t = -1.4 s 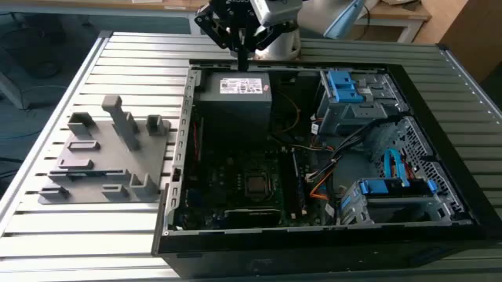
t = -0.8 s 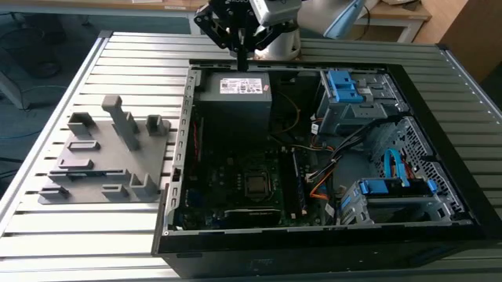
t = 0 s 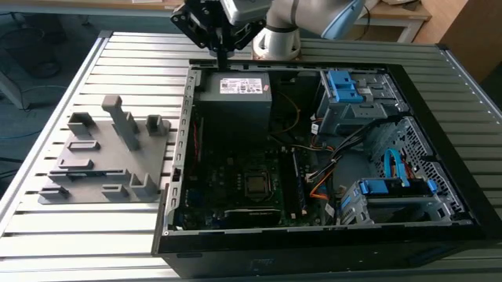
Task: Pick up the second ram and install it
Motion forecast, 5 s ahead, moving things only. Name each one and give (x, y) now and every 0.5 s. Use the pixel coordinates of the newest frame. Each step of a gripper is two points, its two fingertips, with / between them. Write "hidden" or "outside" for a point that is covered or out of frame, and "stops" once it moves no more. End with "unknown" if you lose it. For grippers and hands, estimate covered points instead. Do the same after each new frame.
gripper: (223, 68)/(223, 68) (215, 68)/(215, 68) (208, 68)/(208, 68) (201, 68)/(201, 68) (195, 67)/(195, 67) (188, 67)/(188, 67) (182, 67)/(182, 67) (174, 67)/(174, 67) (168, 67)/(167, 67) (162, 67)/(162, 67) (157, 67)/(156, 67)

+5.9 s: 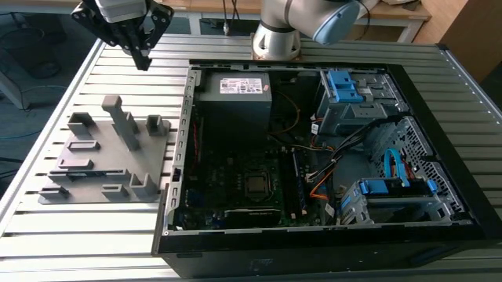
gripper: (146, 67)/(146, 67) (139, 66)/(138, 66) (132, 66)/(131, 66) (124, 66)/(124, 66) (117, 66)/(117, 66) (110, 66)/(110, 66) (103, 66)/(103, 66) (96, 66)/(96, 66) (88, 66)/(88, 66) (80, 67)/(80, 67) (72, 72)/(72, 72)

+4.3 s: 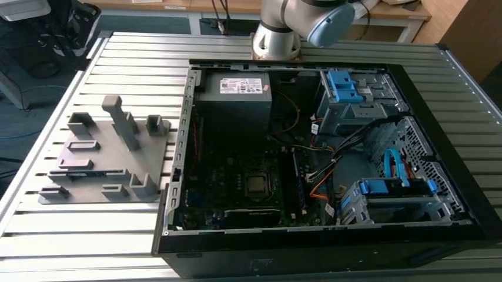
gripper: (83, 66)/(83, 66) (76, 69)/(76, 69) (67, 78)/(67, 78) (64, 88)/(64, 88) (63, 93)/(63, 93) (63, 93)/(63, 93) (62, 94)/(62, 94) (62, 97)/(62, 97) (62, 100)/(62, 100) (62, 104)/(62, 104) (62, 107)/(62, 107)

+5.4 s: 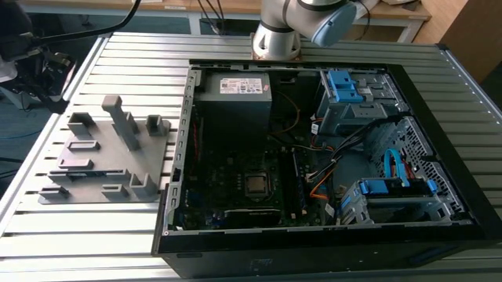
gripper: (62, 109)/(62, 109) (63, 111)/(62, 111) (63, 114)/(63, 114) (64, 118)/(64, 118) (64, 121)/(64, 121) (63, 124)/(63, 124) (63, 126)/(63, 126) (64, 128)/(64, 128) (64, 130)/(64, 130) (64, 132)/(64, 132) (65, 134)/(64, 134)

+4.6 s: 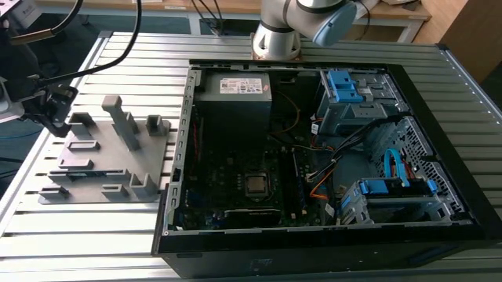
gripper: (64, 133)/(64, 133) (65, 135)/(64, 135) (65, 137)/(65, 137) (65, 139)/(65, 139) (65, 142)/(65, 142) (65, 144)/(65, 144) (65, 146)/(65, 146) (65, 149)/(65, 149) (66, 152)/(66, 152) (68, 155)/(68, 155) (71, 158)/(71, 158)

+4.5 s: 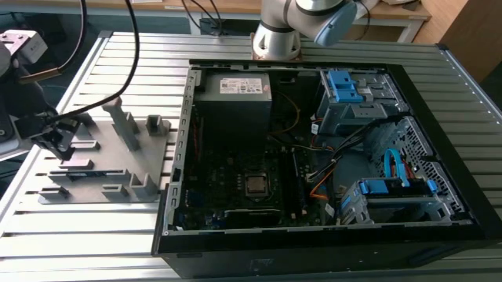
gripper: (68, 155)/(68, 155) (71, 158)/(71, 158) (73, 161)/(73, 161) (75, 161)/(75, 161) (78, 163)/(78, 163) (84, 164)/(84, 164) (87, 163)/(87, 163) (86, 165)/(86, 165) stops

